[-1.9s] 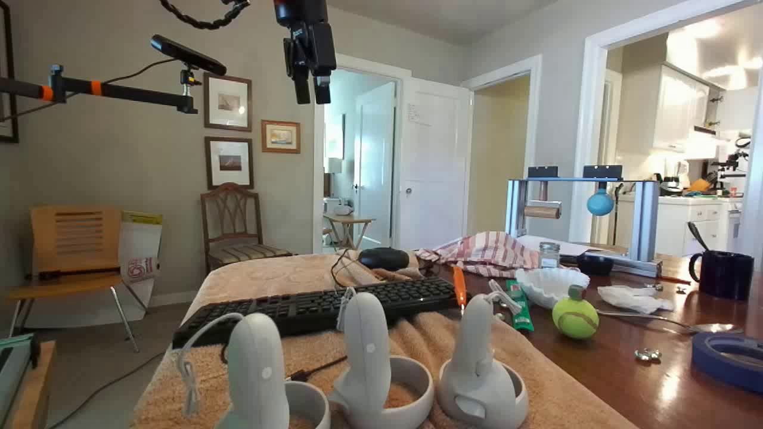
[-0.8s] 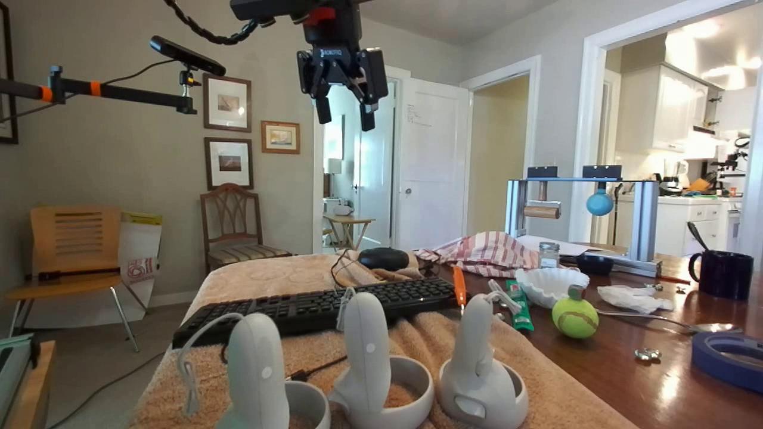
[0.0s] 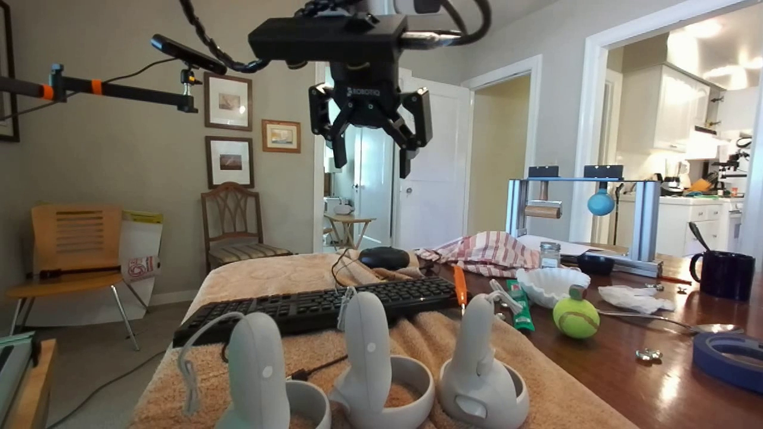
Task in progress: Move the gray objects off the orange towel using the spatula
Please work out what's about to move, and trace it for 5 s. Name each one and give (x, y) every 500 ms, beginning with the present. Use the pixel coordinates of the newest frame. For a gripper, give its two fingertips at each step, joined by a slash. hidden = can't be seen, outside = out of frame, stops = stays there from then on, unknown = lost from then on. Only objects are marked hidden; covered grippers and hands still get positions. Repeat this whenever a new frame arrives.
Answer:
gripper: (400, 176)/(341, 167) (416, 202)/(354, 193) (420, 198)/(358, 190) (438, 202)/(372, 197) (464, 231)/(399, 227) (481, 273)/(417, 271) (488, 286)/(427, 284) (491, 291)/(430, 289) (492, 297)/(432, 295) (492, 302)/(434, 301) (494, 306)/(436, 305)

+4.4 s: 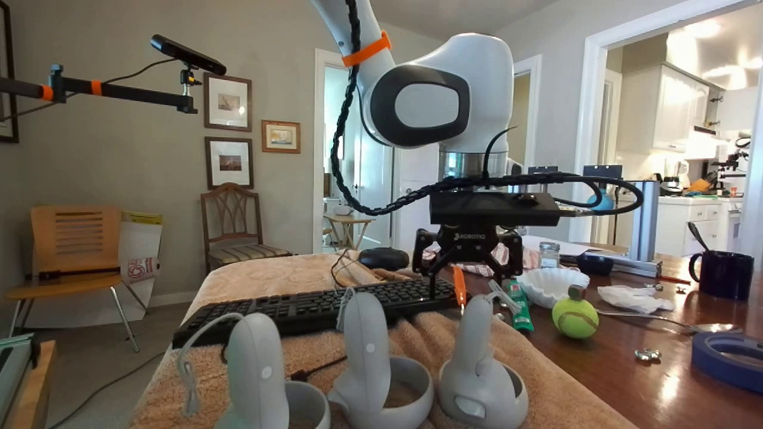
gray VR controller: (482, 371) (482, 371) (482, 371) (482, 371) (482, 371) (482, 371) (482, 371) (482, 371) (484, 373) (486, 375) (504, 380)
gripper: (492, 300)/(433, 299) (494, 305)/(436, 304) (492, 312)/(434, 309) (492, 318)/(443, 315) (483, 321)/(452, 319) (478, 320)/(450, 319) (472, 322)/(449, 321) (464, 323)/(459, 323) (463, 323)/(459, 323) (459, 325)/(455, 325) (465, 330)/(460, 329)

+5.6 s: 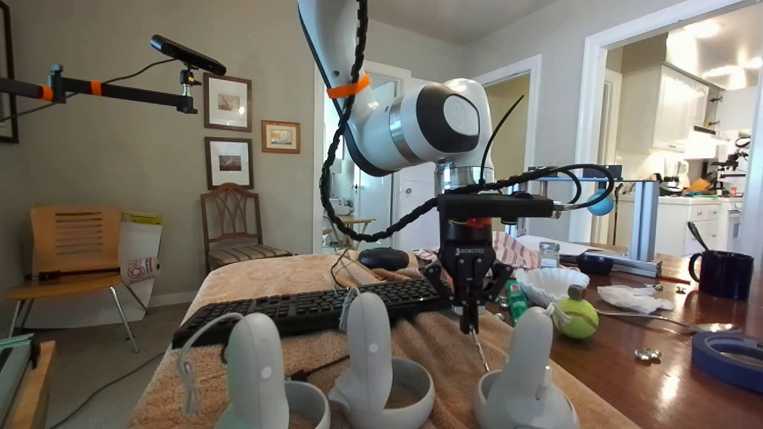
metal spatula with orange handle: (479, 348) (486, 351) (489, 346) (493, 338) (497, 321) (503, 297) (516, 291) (531, 296) (541, 305) (548, 312) (546, 318)
gray VR controller: (527, 386) (541, 384) (548, 377) (555, 367) (559, 348) (568, 313) (594, 304) (624, 309) (648, 323) (664, 339) (664, 355)
gripper: (472, 332)/(467, 332) (476, 336)/(472, 336) (478, 334)/(473, 335) (482, 324)/(478, 324) (486, 307)/(481, 308) (490, 286)/(486, 287) (503, 274)/(498, 274) (507, 282)/(503, 282) (522, 290)/(519, 291) (530, 299)/(528, 301) (525, 310)/(522, 312)

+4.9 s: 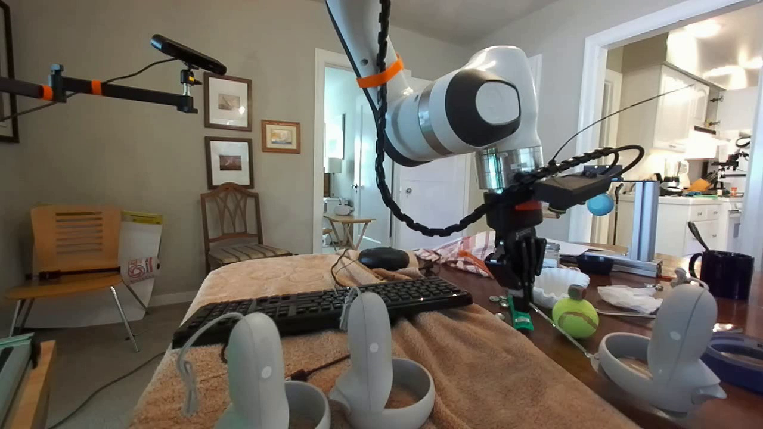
metal spatula with orange handle: (547, 318) (540, 317) (532, 312) (528, 301) (531, 289) (521, 291) (496, 300) (481, 305) (476, 307) stops
gray VR controller: (665, 355) (655, 357) (649, 358) (650, 357) (653, 360) stops
gripper: (525, 309)/(523, 311) (517, 309)/(515, 311) (509, 298)/(506, 300) (497, 275)/(495, 277) (501, 259)/(498, 260) (498, 251)/(494, 252) (485, 264)/(480, 263) (495, 274)/(490, 273) (497, 283)/(492, 282) (503, 283)/(499, 282) (515, 279)/(511, 279)

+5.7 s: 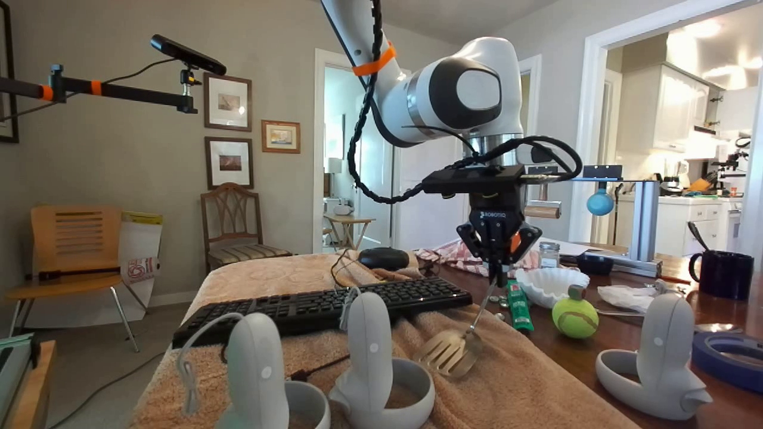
metal spatula with orange handle: (477, 315) (470, 322) (465, 324) (463, 326) (470, 327) (469, 327) (466, 326) (476, 325) (481, 323) (479, 324) (471, 324)
gripper: (501, 286)/(497, 285) (495, 296)/(490, 295) (484, 297)/(479, 295) (483, 298)/(479, 297) (494, 296)/(490, 295) (493, 294)/(489, 293) (491, 297)/(486, 295) (500, 293)/(496, 292) (512, 292)/(507, 290) (506, 295)/(501, 293) (498, 296)/(493, 294)

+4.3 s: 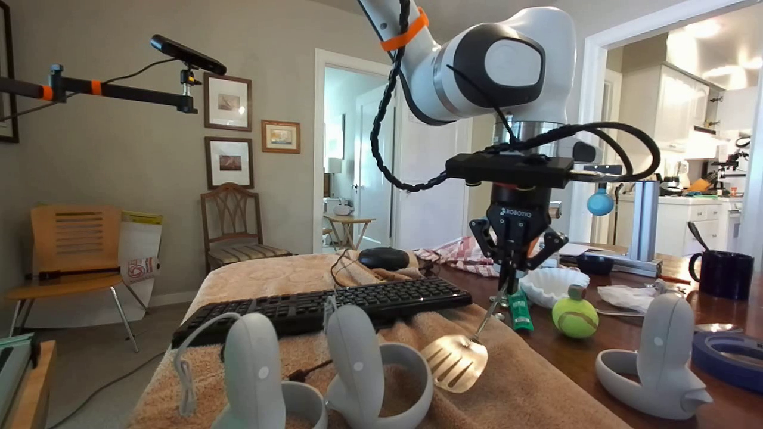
metal spatula with orange handle: (482, 324) (474, 324) (465, 323) (449, 333) (445, 346) (442, 354) (429, 359) (419, 363) (415, 369) (415, 378) (423, 381)
gray VR controller: (372, 375) (371, 376) (372, 375) (374, 374) (376, 374) (377, 373) (373, 374) (371, 376) (371, 382) (371, 389) (381, 396)
gripper: (511, 293)/(505, 292) (500, 295)/(495, 294) (492, 295)/(487, 293) (478, 299)/(473, 297) (473, 307)/(468, 306) (471, 312)/(466, 311) (458, 317)/(453, 315) (446, 323)/(441, 321) (440, 332)/(436, 330) (438, 345)/(433, 343) (444, 342)/(439, 340)

